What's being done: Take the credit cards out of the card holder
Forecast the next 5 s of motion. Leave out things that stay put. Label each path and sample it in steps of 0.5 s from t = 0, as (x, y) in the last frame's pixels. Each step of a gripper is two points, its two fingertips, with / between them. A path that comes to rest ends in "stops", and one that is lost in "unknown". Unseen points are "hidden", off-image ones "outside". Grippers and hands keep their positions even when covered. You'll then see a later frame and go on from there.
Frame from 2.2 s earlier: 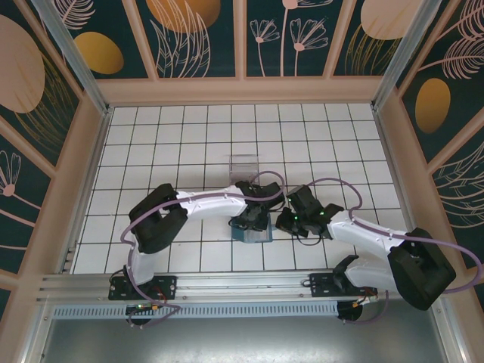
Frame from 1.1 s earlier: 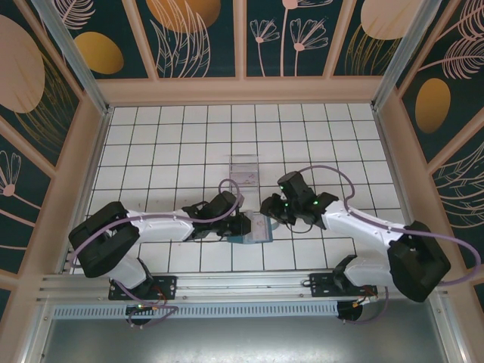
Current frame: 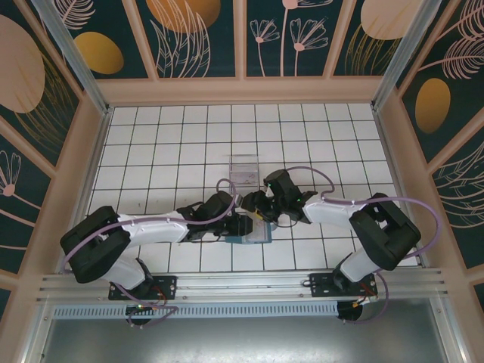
robot's left gripper: (242, 227)/(252, 227) (233, 211)/(243, 212) (207, 199)/(220, 198) (218, 203)/(230, 201) (241, 209)/(247, 208) (247, 215)/(251, 214) (248, 220)/(253, 219) (245, 225)/(249, 225) (243, 228)/(248, 227) (242, 228)/(246, 227) (238, 228)/(241, 227)
robot's right gripper: (243, 207)/(252, 213) (239, 209)/(249, 215) (227, 212)/(237, 217) (228, 212)/(239, 217) (251, 215)/(261, 220) (262, 224)/(270, 227) stops

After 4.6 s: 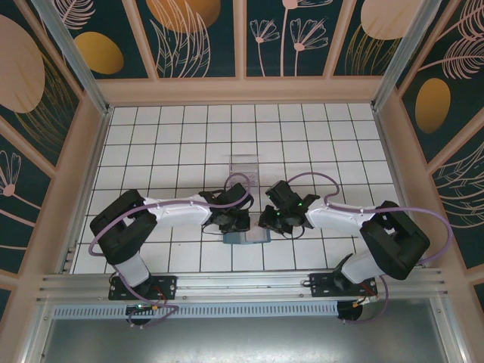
pale pink credit card: (254, 228) (251, 228) (251, 228) (251, 228) (251, 228) (250, 228) (251, 228) (249, 227) (243, 226) (237, 225) hidden
robot's left gripper: (242, 227)/(246, 227) (238, 227)/(242, 226) (243, 222)/(248, 221) (240, 228)/(245, 226) (240, 229)/(245, 227) (242, 229)/(246, 227) (243, 228)/(245, 227) (240, 228)/(241, 227) (236, 227)/(236, 227) (234, 221)/(234, 221) (236, 198)/(236, 199)

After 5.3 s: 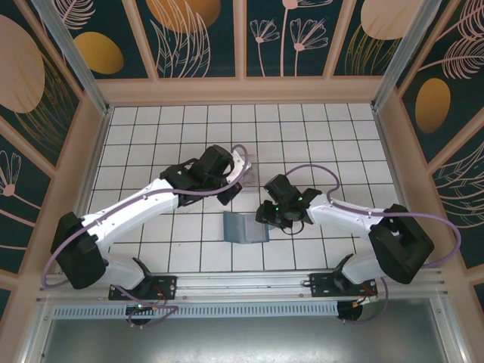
robot's left gripper: (237, 185)/(237, 185) (241, 181)/(241, 182) (240, 171)/(240, 172) (243, 172)/(243, 173) (243, 172)/(243, 173) (242, 177)/(242, 178) (243, 172)/(243, 176) (248, 161)/(249, 166) (243, 162)/(247, 165) (245, 178)/(250, 178) (252, 203)/(258, 203)
robot's right gripper: (260, 219)/(269, 221) (264, 214)/(273, 217) (266, 216)/(276, 219) (268, 217)/(277, 220) (269, 219)/(278, 222) (269, 219)/(279, 222) (270, 218)/(279, 222) (270, 218)/(279, 221) (272, 216)/(281, 219) (274, 212)/(283, 215) (275, 210)/(284, 212)

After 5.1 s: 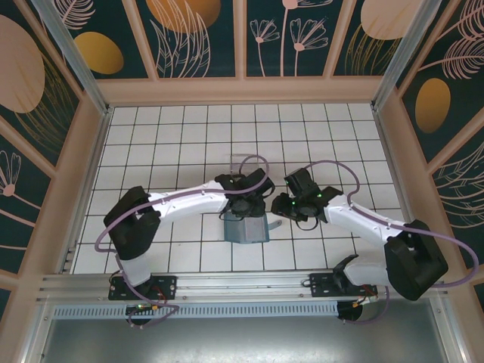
robot's left gripper: (252, 210)/(258, 210) (257, 225)/(264, 225) (256, 227)/(263, 228) (258, 228)/(260, 228) (254, 227)/(262, 228) (253, 227)/(262, 227) (247, 227)/(256, 228) (243, 226)/(251, 227) (248, 225)/(259, 225) (249, 227)/(258, 228) (253, 227)/(255, 227)

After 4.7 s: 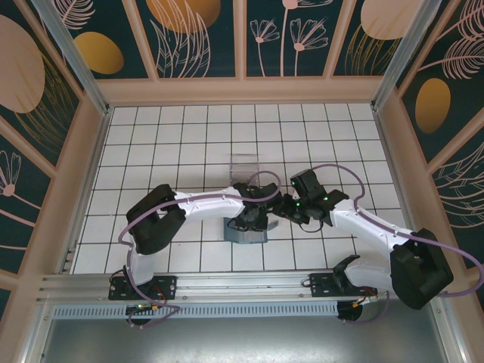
blue card holder: (246, 228) (243, 228) (236, 230) (245, 231) (252, 231) (252, 231) (251, 231) (251, 231) (251, 231) (250, 230) (249, 228)
pale pink credit card: hidden hidden (244, 229) (253, 230) (259, 231) (259, 231) (259, 231) (259, 231) (259, 231) (258, 231) (257, 228)
robot's left gripper: (251, 227)/(257, 228) (249, 227)/(251, 227) (243, 227)/(244, 227) (254, 225)/(255, 225) (251, 226)/(256, 226) (237, 208)/(243, 208) (225, 201)/(233, 200) (229, 207)/(237, 206) (252, 209)/(256, 208) (253, 218)/(256, 218) (251, 223)/(254, 223)
robot's right gripper: (275, 211)/(284, 214) (274, 212)/(282, 215) (265, 211)/(274, 215) (259, 208)/(266, 212) (256, 214)/(261, 217) (249, 215)/(257, 219) (236, 217)/(244, 220) (230, 216)/(239, 219) (253, 216)/(261, 220) (265, 232)/(273, 235) (265, 227)/(269, 229)

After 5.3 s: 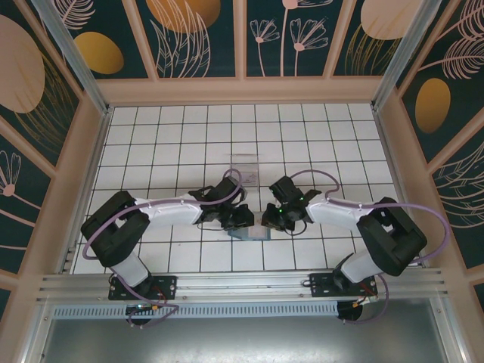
robot's left gripper: (250, 225)/(253, 224) (246, 226)/(250, 225) (244, 227)/(248, 226) (242, 224)/(245, 223) stops

